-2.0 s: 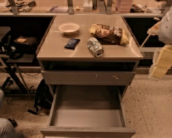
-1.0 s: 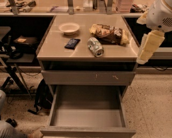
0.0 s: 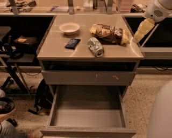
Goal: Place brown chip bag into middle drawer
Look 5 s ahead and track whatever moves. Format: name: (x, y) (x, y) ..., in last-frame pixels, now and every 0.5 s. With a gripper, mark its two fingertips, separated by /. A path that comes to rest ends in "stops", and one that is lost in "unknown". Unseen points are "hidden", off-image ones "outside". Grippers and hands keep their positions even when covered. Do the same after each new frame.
brown chip bag: (110, 34) (110, 34) (110, 34) (110, 34) (110, 34) (110, 34) (110, 34) (110, 33) (111, 32) (116, 28) (132, 19)
robot gripper: (135, 41)/(135, 37) (130, 30)/(131, 27) (127, 26)/(128, 23) (124, 28)/(125, 24) (117, 33)/(119, 27) (111, 39)/(113, 29) (108, 40)/(110, 30) (109, 38)/(111, 30) (110, 37)/(112, 31) (117, 31)/(118, 27) (134, 20)/(134, 17)

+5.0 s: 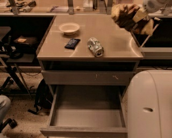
brown chip bag: (132, 19) (156, 9) (166, 6) (170, 5) (170, 5) (171, 5) hidden hidden hidden hidden (171, 20)
robot gripper: (134, 20)/(134, 17) (157, 7)/(158, 4) outside outside outside outside outside outside outside outside outside

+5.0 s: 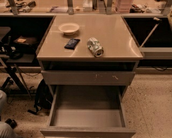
brown chip bag: (171, 20) (171, 29) (171, 33) (171, 33) (171, 33) (171, 33) (169, 42) (163, 69) (141, 92) (115, 100) (114, 106)
robot gripper: outside outside outside outside outside outside outside outside (142, 96)/(146, 91) (117, 105)/(121, 100) (116, 111)/(120, 107)

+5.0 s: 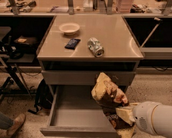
brown chip bag: (114, 106) (113, 106) (111, 102) (110, 99) (110, 101) (110, 101) (109, 103) (106, 106) (106, 108) (106, 108) (105, 109)
robot gripper: (116, 111)/(120, 107) (114, 109)/(118, 106) (113, 106)/(116, 103) (112, 103)/(114, 100) (111, 104)/(114, 101) (112, 105)/(115, 102) (111, 107)/(113, 104) (107, 111)/(110, 108) (106, 112)/(109, 109) (105, 113)/(108, 108) (102, 114)/(107, 106)

